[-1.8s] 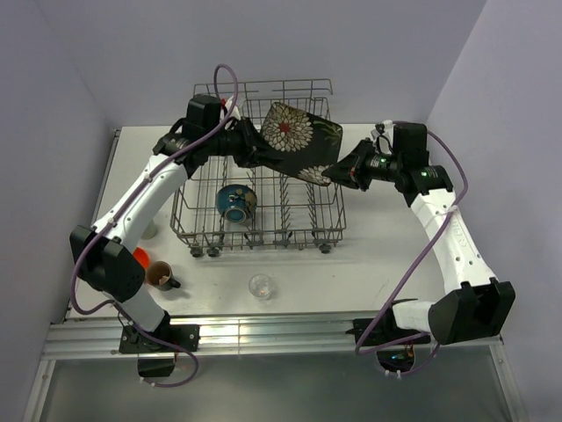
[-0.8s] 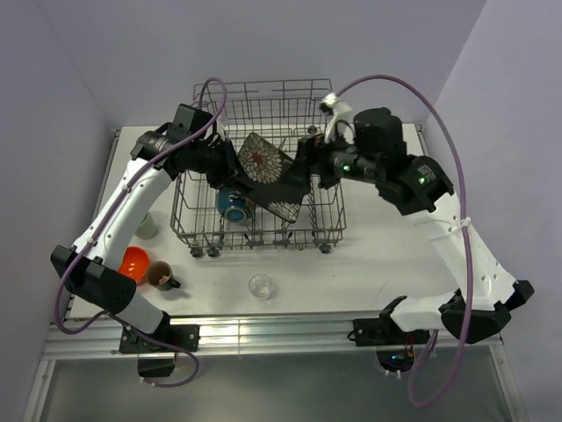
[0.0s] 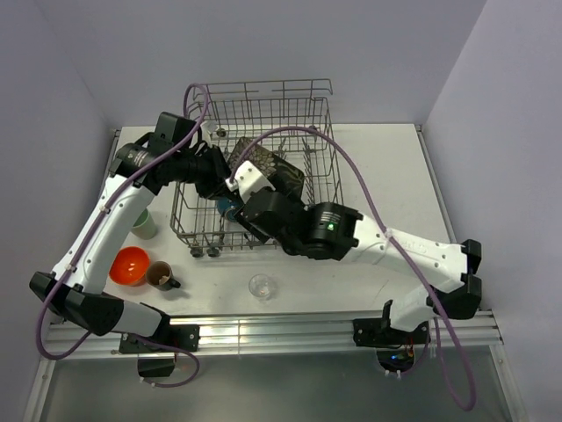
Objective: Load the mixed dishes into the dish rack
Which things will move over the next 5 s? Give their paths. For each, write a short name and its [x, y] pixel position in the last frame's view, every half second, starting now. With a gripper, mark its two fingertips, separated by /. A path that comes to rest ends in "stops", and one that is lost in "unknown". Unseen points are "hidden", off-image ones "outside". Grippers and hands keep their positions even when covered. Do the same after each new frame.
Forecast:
black square floral plate: [263, 178] [266, 185] [260, 189] [255, 183] [252, 169] [239, 154] [227, 139] [228, 132] [229, 132] [230, 141] [233, 149]
robot's left gripper: [243, 194]/[246, 193] [246, 199]/[249, 197] [238, 194]/[259, 176] [182, 157]/[204, 137] [176, 174]/[197, 156] [171, 191]/[191, 176] [176, 198]/[196, 182] [172, 204]/[194, 188] stops
robot's right gripper: [258, 217]/[279, 196] [268, 205]/[270, 203] [263, 206]/[265, 203] [271, 198]/[273, 194] [261, 185]/[262, 181] [247, 168]/[248, 165] [235, 157]/[236, 154] [236, 144]/[237, 142] [238, 146]/[239, 144] [241, 155]/[241, 153] [242, 161]/[243, 160]

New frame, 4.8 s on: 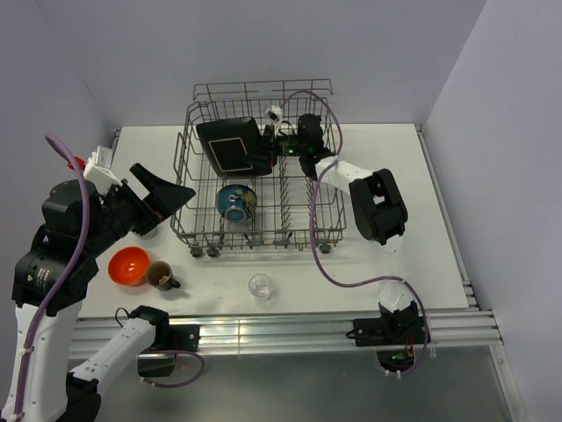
black square floral plate: [232, 147] [234, 151] [230, 149] [224, 132] [224, 131] [223, 134] [229, 142] [230, 148] [231, 153] stops
robot's right gripper: [242, 159]/[242, 157] [242, 164]/[243, 162] [239, 160]/[240, 159] [234, 146]/[234, 144] [234, 145]/[234, 142] [234, 147]/[234, 145] [238, 155]/[238, 153] [240, 159]/[240, 157] [240, 169]/[248, 157] [240, 155]/[252, 142] [258, 143]/[279, 131]

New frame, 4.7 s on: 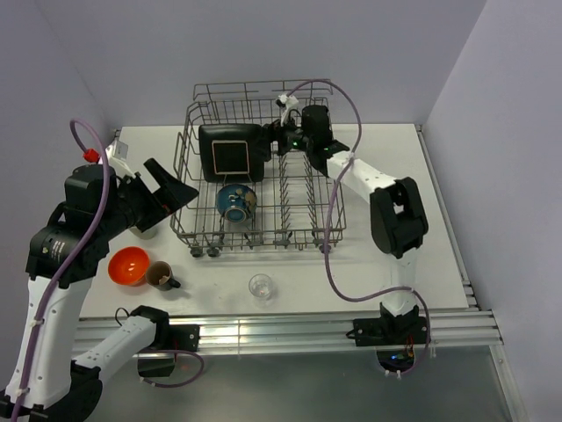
clear drinking glass: [261, 286] [261, 286] [261, 286] [261, 286] [260, 285] [262, 281] [270, 267] [279, 246] [283, 228] [284, 222] [283, 220]
robot's left gripper: [171, 208]/[196, 191] [183, 235]/[207, 219] [218, 277]/[243, 269] [230, 284]/[256, 278] [242, 282]/[259, 278] [248, 279]/[259, 277] [250, 283]/[250, 283] [267, 243]/[267, 243] [275, 224]/[275, 224] [273, 221]/[273, 221] [272, 219]/[272, 219]
robot's right gripper: [249, 150]/[266, 138] [266, 153]/[289, 145] [280, 187]/[311, 177] [322, 212]/[349, 206] [330, 215]/[357, 210] [330, 217]/[357, 213] [327, 220]/[354, 216] [287, 237]/[303, 234] [286, 230]/[287, 230] [296, 222]/[294, 222] [292, 218]/[290, 219]

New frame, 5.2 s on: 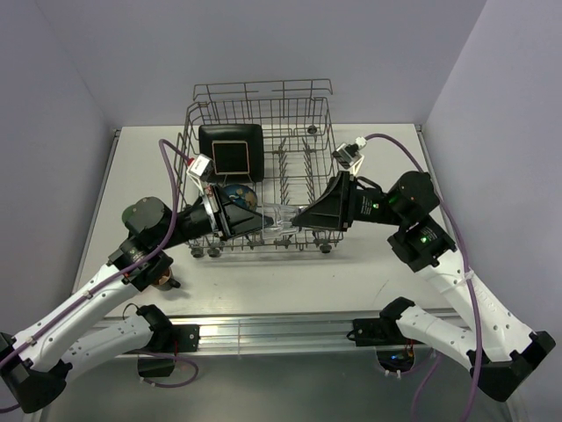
clear drinking glass: [282, 220] [291, 171] [303, 149] [308, 155] [305, 159] [305, 162] [305, 162] hidden [305, 162] hidden hidden
pale green cup: [139, 221] hidden hidden hidden hidden [139, 221] [139, 221] [139, 221] [137, 221] [161, 208] [204, 189]
robot's left gripper: [271, 218]/[271, 218] [228, 211]/[237, 199] [202, 224]/[220, 207] [193, 234]/[214, 218] [166, 228]/[196, 211] [130, 232]/[160, 213] [125, 229]/[150, 210] [136, 225]/[159, 209] [151, 221]/[152, 220] [141, 176]/[141, 176] [194, 179]/[194, 179]
robot's right gripper: [292, 218]/[290, 219] [291, 162]/[301, 166] [297, 147]/[313, 148] [305, 153]/[320, 153] [301, 162]/[319, 161] [292, 156]/[319, 155] [290, 171]/[321, 166] [300, 189]/[330, 183] [321, 186]/[352, 182] [294, 189]/[321, 185] [253, 187]/[263, 194]

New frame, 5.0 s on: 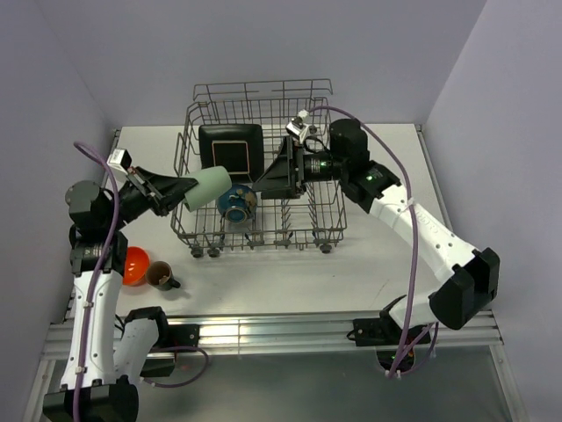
pale green cup: [207, 187] [219, 191] [225, 190] [246, 183] [281, 175] [315, 187] [311, 189] [314, 194] [313, 192] [307, 197] [307, 197]
robot's left gripper: [195, 180]/[195, 180] [203, 184]/[202, 184] [211, 183]/[211, 183] [216, 188]/[205, 171] [179, 170]/[190, 148] [154, 227]/[173, 210] [154, 249]/[176, 232] [156, 256]/[178, 239] [161, 268]/[179, 253] [159, 275]/[177, 261] [168, 277]/[180, 269]
robot's right gripper: [253, 187]/[261, 195] [247, 175]/[248, 185] [229, 179]/[231, 188] [228, 181]/[230, 189] [266, 164]/[285, 167] [305, 185]/[329, 183] [300, 182]/[323, 178] [303, 193]/[324, 187] [302, 187]/[327, 181] [306, 174]/[333, 169] [312, 183]/[340, 178]

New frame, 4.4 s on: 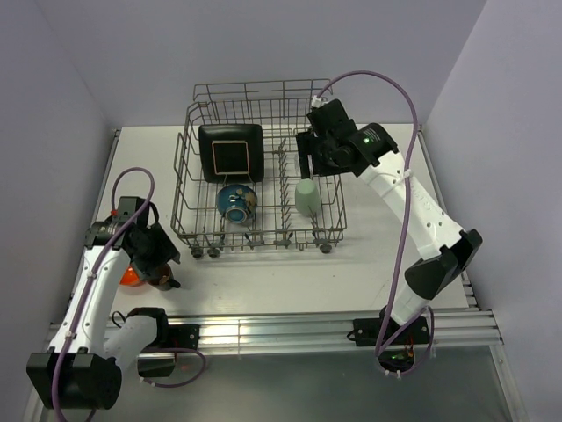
dark brown mug: [162, 275] [164, 278] [166, 280] [193, 263] [243, 217] [256, 198] [262, 191] [266, 190] [269, 191] [270, 198] [270, 203]
robot's left gripper: [159, 275]/[177, 261] [167, 277]/[180, 268] [177, 277]/[180, 275] [209, 261]/[209, 261] [244, 206]/[244, 206] [249, 192]/[249, 192] [252, 182]/[251, 181] [261, 185]/[261, 185] [262, 184]/[262, 184] [265, 195]/[265, 195] [262, 203]/[262, 203]
robot's right gripper: [305, 173]/[333, 169] [310, 181]/[337, 176] [319, 183]/[347, 178] [308, 189]/[334, 184] [277, 208]/[288, 212] [280, 198]/[279, 206] [279, 192]/[279, 198] [276, 196]/[279, 199] [275, 194]/[275, 198] [275, 185]/[275, 199] [276, 177]/[276, 197]

